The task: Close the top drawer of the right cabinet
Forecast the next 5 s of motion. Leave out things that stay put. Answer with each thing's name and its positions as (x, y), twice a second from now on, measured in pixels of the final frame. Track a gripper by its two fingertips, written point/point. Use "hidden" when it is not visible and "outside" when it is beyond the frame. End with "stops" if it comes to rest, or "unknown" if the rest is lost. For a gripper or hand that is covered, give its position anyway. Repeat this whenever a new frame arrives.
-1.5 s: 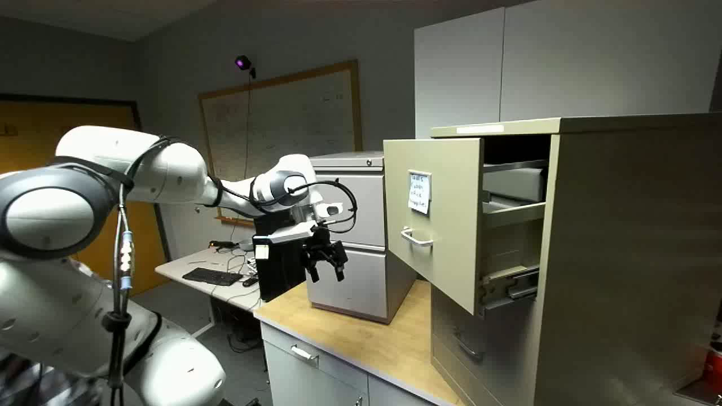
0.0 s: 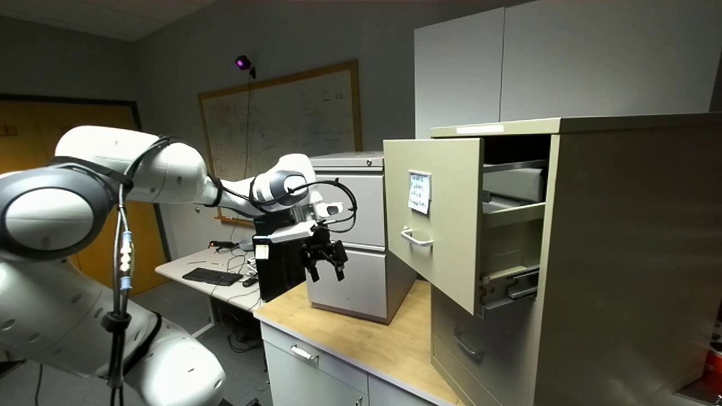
beige filing cabinet drawer: (458, 217) (458, 217) (458, 217) (458, 217) (458, 217) (460, 217) (463, 217) (474, 215) (481, 212) (487, 210) (492, 208)
gripper: (340, 279)/(317, 280) (340, 279)/(317, 280) (347, 268)/(327, 271) (359, 249)/(353, 251) (381, 234)/(381, 234) (395, 210)/(395, 210) (398, 207)/(398, 207) (414, 205)/(414, 205) (431, 203)/(431, 203) (438, 202)/(437, 202) (445, 201)/(445, 201)

